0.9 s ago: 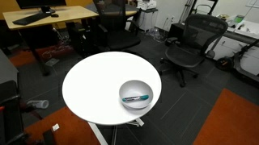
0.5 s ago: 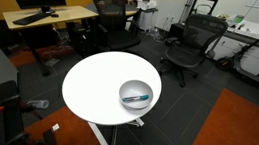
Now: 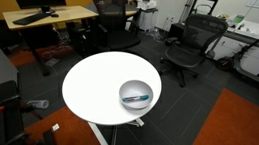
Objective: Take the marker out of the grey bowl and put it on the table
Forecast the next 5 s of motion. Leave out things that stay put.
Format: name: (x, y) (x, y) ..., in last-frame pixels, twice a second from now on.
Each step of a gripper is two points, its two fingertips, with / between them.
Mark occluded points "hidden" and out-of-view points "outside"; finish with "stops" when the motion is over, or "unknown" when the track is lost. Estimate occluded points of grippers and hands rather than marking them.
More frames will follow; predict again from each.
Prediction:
gripper: outside (17, 38)/(28, 30) (68, 58)/(69, 45) (98, 70)/(96, 54) (115, 79)/(112, 64) (124, 86)/(119, 71) (130, 95)/(125, 80) (136, 99)/(130, 85) (140, 103)/(134, 90) (142, 104)/(135, 91) (142, 103)/(137, 93)

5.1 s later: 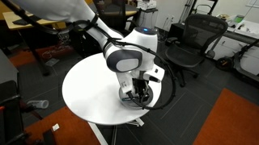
teal-capped marker: (136, 98) (136, 98) (137, 91) (133, 80) (123, 68) (116, 64) (115, 66) (112, 71) (111, 78) stops
gripper: (141, 102)/(137, 94) (140, 99)/(139, 97) (143, 94)/(141, 91) (140, 81)/(138, 79) (128, 69)/(127, 67) (121, 64)/(121, 62) (119, 68)/(119, 66) (116, 73)/(116, 71) (115, 73)/(115, 67) (115, 68)/(114, 59) (112, 65)/(111, 56)

